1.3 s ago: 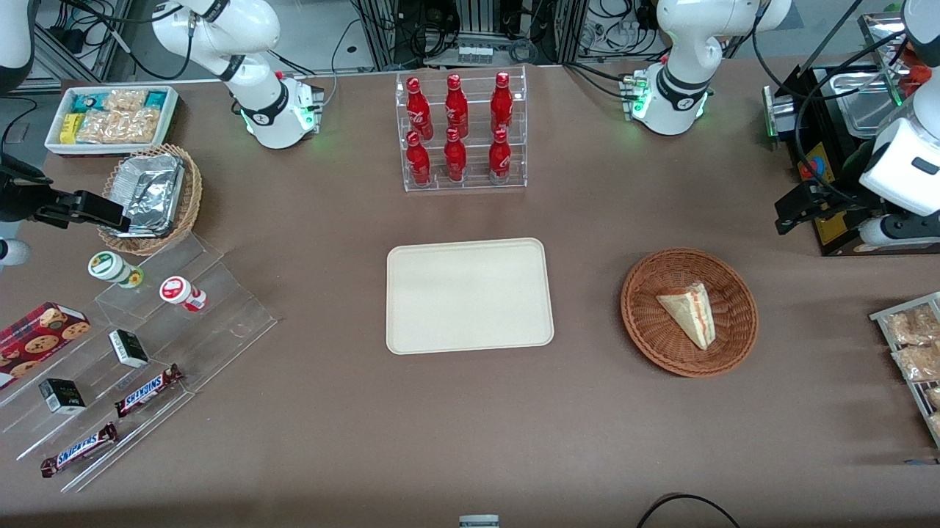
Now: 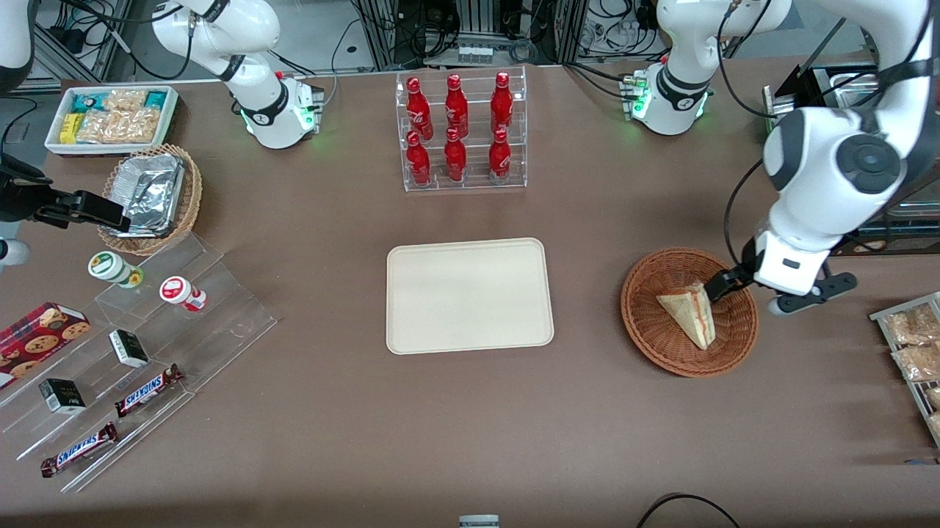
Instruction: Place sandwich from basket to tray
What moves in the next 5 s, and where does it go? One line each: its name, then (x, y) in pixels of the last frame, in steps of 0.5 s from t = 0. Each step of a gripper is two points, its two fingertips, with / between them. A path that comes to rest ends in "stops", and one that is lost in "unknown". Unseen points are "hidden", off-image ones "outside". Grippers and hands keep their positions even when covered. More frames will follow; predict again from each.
triangular sandwich: (690, 314) (690, 314) (691, 315) (692, 318) (672, 311) (627, 297) (536, 299) (484, 303) (467, 304) stops
gripper: (714, 299)/(757, 282) (687, 301)/(722, 284) (673, 307)/(707, 290) (677, 309)/(695, 300) (702, 293)/(711, 288) (634, 277)/(642, 274) (519, 268)/(528, 267) (473, 277)/(481, 276) (462, 280)/(469, 280) (455, 282)/(472, 281) (448, 282)/(491, 275)

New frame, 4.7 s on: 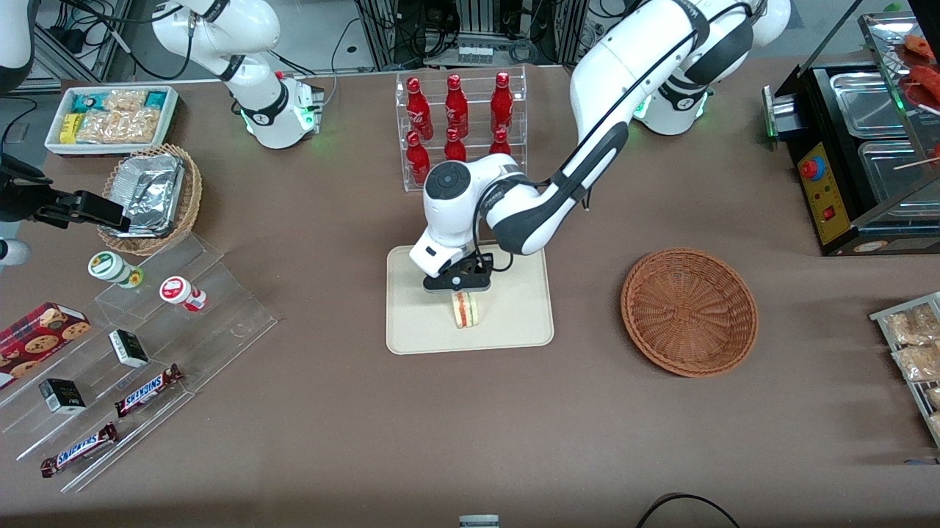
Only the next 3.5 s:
gripper: (446, 284)/(475, 282) (470, 278)/(516, 267) (570, 278)/(620, 261) (683, 263)/(741, 254) (780, 237)/(842, 236) (798, 209)/(860, 211) (802, 209)/(866, 211) (802, 219)/(866, 221)

